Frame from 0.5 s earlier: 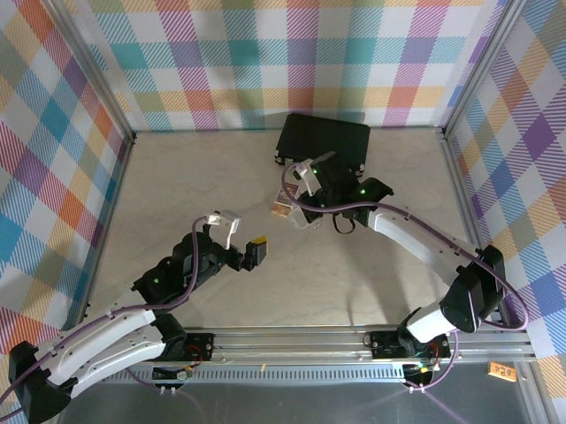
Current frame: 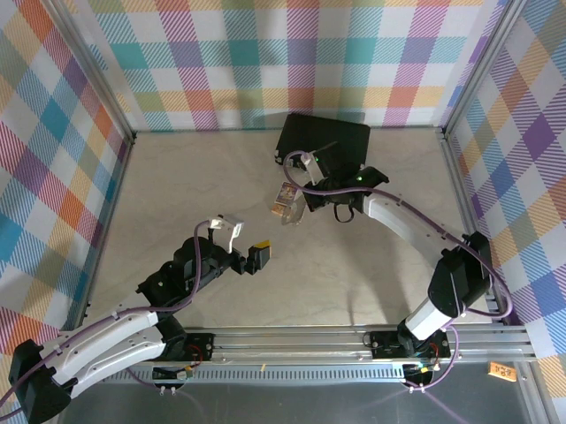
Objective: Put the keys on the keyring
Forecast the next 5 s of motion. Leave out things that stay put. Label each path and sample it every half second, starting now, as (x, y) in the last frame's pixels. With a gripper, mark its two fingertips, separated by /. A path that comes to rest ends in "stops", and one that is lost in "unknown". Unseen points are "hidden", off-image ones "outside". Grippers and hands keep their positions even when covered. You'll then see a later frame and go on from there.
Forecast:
metal keyring holder with red-tagged key: (295, 207) (296, 205) (297, 204) (298, 204) (301, 215) (306, 227) (310, 233) (310, 236) stops
robot's right gripper: (309, 193)/(309, 193) (307, 186)/(308, 186) (306, 186)/(307, 186) (310, 199)/(310, 198) (312, 215)/(312, 215) (314, 237)/(315, 237) (316, 251)/(316, 251) (316, 261)/(316, 261) (317, 271)/(318, 271) (315, 273)/(316, 272) (314, 275)/(317, 275)

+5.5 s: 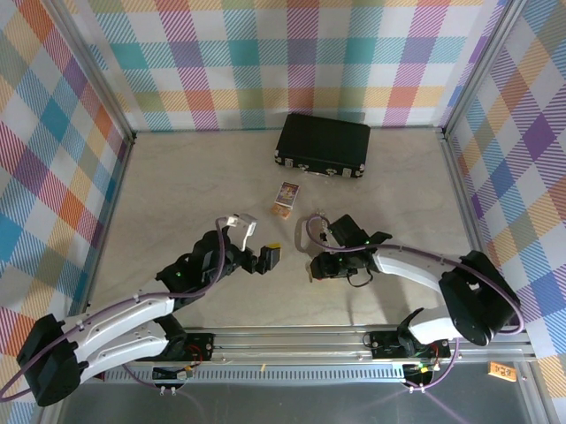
robot's left gripper: (252, 230)/(278, 245) (234, 219)/(265, 228) (192, 212)/(224, 206) (172, 214)/(205, 209) (170, 216)/(203, 210) (171, 213)/(203, 208) (170, 212)/(201, 206) (172, 213)/(203, 208) stops
robot's right gripper: (314, 273)/(326, 272) (319, 256)/(343, 250) (347, 226)/(381, 218) (375, 206)/(411, 206) (390, 210)/(424, 214) (384, 209)/(418, 210) (379, 210)/(411, 212) (376, 203)/(408, 205) (381, 197)/(411, 200) stops

